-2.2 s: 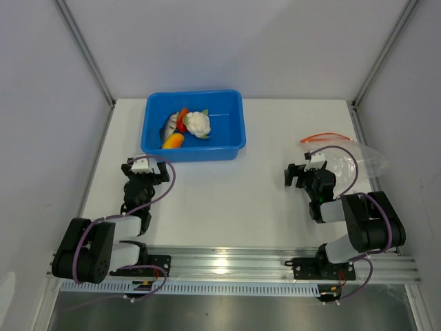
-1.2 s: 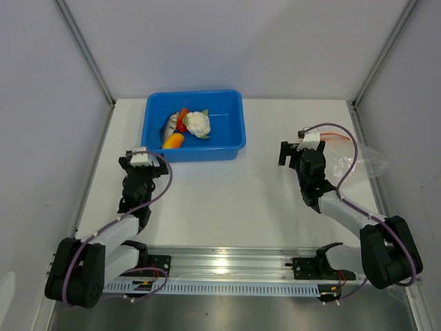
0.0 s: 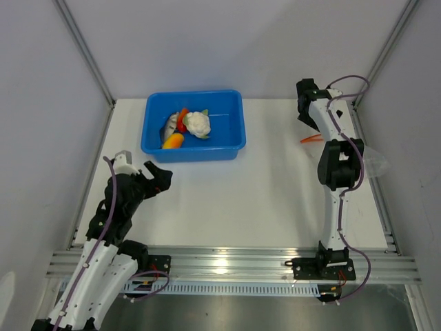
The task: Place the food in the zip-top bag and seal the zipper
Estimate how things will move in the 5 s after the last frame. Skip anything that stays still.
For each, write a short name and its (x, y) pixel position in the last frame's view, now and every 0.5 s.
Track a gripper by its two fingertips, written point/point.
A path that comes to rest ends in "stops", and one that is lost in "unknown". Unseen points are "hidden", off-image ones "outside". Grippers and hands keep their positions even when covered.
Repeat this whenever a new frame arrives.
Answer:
clear zip-top bag with orange zipper: (343, 163) (348, 165) (347, 168) (318, 170) (290, 183) (281, 193) (276, 194) (274, 194) (271, 194) (268, 192) (266, 188)
robot's left gripper: (150, 180)/(170, 172) (157, 182)/(177, 176) (160, 179)/(179, 174) (167, 185)/(183, 179) (195, 198)/(207, 192) (220, 196)/(233, 186) (240, 194)/(252, 185) (248, 188)/(248, 188) (247, 189)/(247, 189) (248, 187)/(248, 187) (246, 192)/(246, 192)
robot's right gripper: (312, 125)/(330, 135) (322, 142)/(335, 149) (324, 153)/(324, 153) (299, 153)/(299, 153) (271, 181)/(271, 181) (265, 189)/(265, 189) (261, 190)/(261, 190) (262, 190)/(262, 190) (259, 187)/(267, 188) (254, 184)/(262, 184) (265, 180)/(265, 180)

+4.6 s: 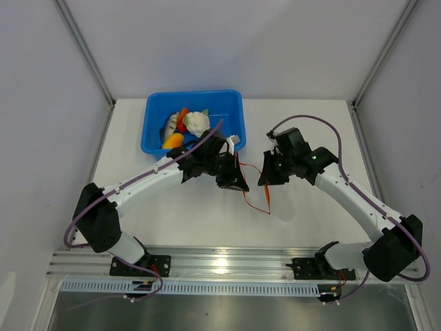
clear zip-top bag with orange zipper: (269, 192) (265, 187) (263, 188) (263, 189) (266, 191) (273, 195) (277, 198) (278, 198) (289, 198) (292, 196) (292, 195)
robot's left gripper: (248, 190)/(248, 190) (243, 191)/(243, 191) (239, 197)/(239, 197) (236, 198)/(236, 198) (234, 197)/(239, 198) (226, 177)/(246, 182) (193, 128)/(216, 124) (174, 117)/(196, 114) (160, 118)/(176, 116) (161, 128)/(175, 127) (160, 132)/(175, 131)
robot's right gripper: (259, 183)/(259, 183) (269, 177)/(269, 177) (272, 177)/(272, 177) (282, 177)/(282, 177) (279, 183)/(279, 183) (276, 184)/(276, 184) (275, 188)/(275, 188) (274, 187)/(274, 187) (279, 187)/(279, 187) stops

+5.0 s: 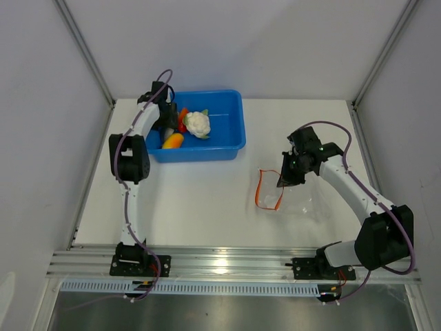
grey toy fish: (170, 128) (170, 128) (169, 128) (170, 128) (173, 127) (174, 130) (175, 131) (174, 129) (195, 127) (219, 160) (237, 180)
yellow-orange toy mango: (173, 142) (174, 142) (175, 142) (176, 142) (179, 143) (185, 143) (190, 143) (190, 144) (190, 144) hidden hidden
robot's left gripper: (159, 131)/(174, 129) (164, 134)/(173, 133) (165, 134)/(172, 133) (166, 127)/(171, 126) (171, 130)/(175, 130) (173, 135)/(176, 135) (170, 143)/(182, 142) (174, 141)/(175, 141) (183, 123)/(185, 123) (225, 164)/(227, 164) (246, 189)/(248, 188)
robot's right gripper: (278, 185)/(278, 185) (280, 184)/(280, 184) (281, 183)/(281, 183) (282, 182)/(282, 182) (283, 184)/(283, 184) (283, 185)/(283, 185) (283, 185)/(283, 185) (283, 185)/(283, 185) (283, 183)/(283, 183) (287, 181)/(287, 181) (282, 181)/(282, 181)

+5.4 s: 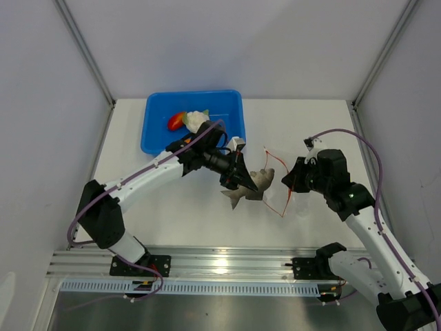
clear zip-top bag with orange zipper: (287, 188) (285, 189) (284, 192) (283, 194) (280, 191) (276, 189) (277, 195) (278, 201) (283, 205) (286, 206) (286, 206)
grey toy fish: (251, 187) (261, 181) (268, 175) (267, 177) (265, 177) (266, 173) (263, 176) (261, 181) (262, 187) (263, 192) (262, 194)
robot's left gripper: (255, 193)/(257, 191) (265, 190)/(266, 189) (274, 179)/(276, 178) (270, 183)/(272, 182) (269, 182)/(271, 181) (269, 177)/(271, 176) (269, 176)/(271, 174) (259, 183)/(276, 174) (246, 177)/(266, 172) (235, 187)/(245, 186) (240, 195)/(249, 194)
robot's right gripper: (282, 180)/(282, 180) (282, 182)/(282, 182) (279, 184)/(279, 184) (279, 184)/(279, 184) (276, 178)/(276, 178) (273, 178)/(273, 178) (271, 178)/(271, 178) (271, 179)/(271, 179) (273, 182)/(273, 182) stops

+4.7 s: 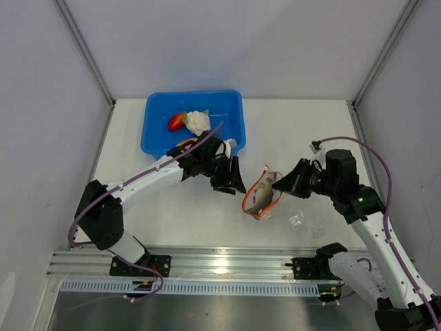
clear zip-top bag with orange zipper: (286, 206) (286, 206) (287, 206) (269, 194) (270, 194) (276, 199) (276, 199) (275, 194) (277, 190) (279, 188) (279, 187)
grey toy fish: (263, 194) (262, 194) (263, 194) (266, 200) (266, 206) (275, 209) (276, 211) (276, 213) (277, 209) (277, 206) (277, 205)
robot's left gripper: (236, 193)/(245, 192) (242, 197)/(250, 196) (249, 198)/(250, 198) (263, 176)/(263, 176) (263, 177)/(263, 177) (245, 169)/(263, 167) (201, 133)/(220, 121) (186, 127)/(201, 111) (186, 127)/(199, 111) (192, 127)/(201, 112) (195, 125)/(200, 116)
robot's right gripper: (273, 185)/(273, 185) (273, 184)/(273, 184) (273, 183)/(273, 183) (278, 187)/(278, 187) (282, 182)/(282, 182) (286, 187)/(286, 187) (283, 188)/(283, 188) (284, 180)/(284, 180) (288, 174)/(288, 174) (290, 173)/(290, 173) (290, 171)/(290, 171)

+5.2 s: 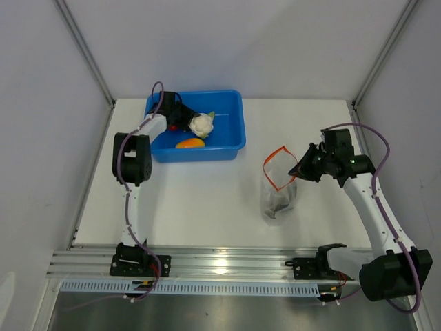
clear zip-top bag with orange zipper: (279, 187) (281, 187) (281, 186) (281, 188) (281, 192) (283, 195) stops
grey toy fish: (277, 205) (278, 206) (280, 206) (285, 206) (289, 207) (291, 210) (289, 211) (282, 213) stops
white toy cauliflower: (201, 125) (213, 115) (246, 143) (255, 166) (261, 183) (259, 185) (260, 183) (263, 171) (269, 166) (273, 164) (271, 168)
robot's left gripper: (196, 126)/(201, 117) (209, 114)/(214, 105) (244, 139)/(251, 135) (261, 163)/(271, 160) (258, 178)/(269, 175) (255, 182)/(267, 178) (255, 179)/(268, 175) (258, 164)/(270, 159) (264, 159)/(275, 154) (269, 158)/(280, 153) (268, 163)/(278, 158)
robot's right gripper: (290, 172)/(290, 172) (291, 179)/(291, 179) (291, 173)/(291, 173) (287, 173)/(287, 173) (283, 175)/(283, 175) stops

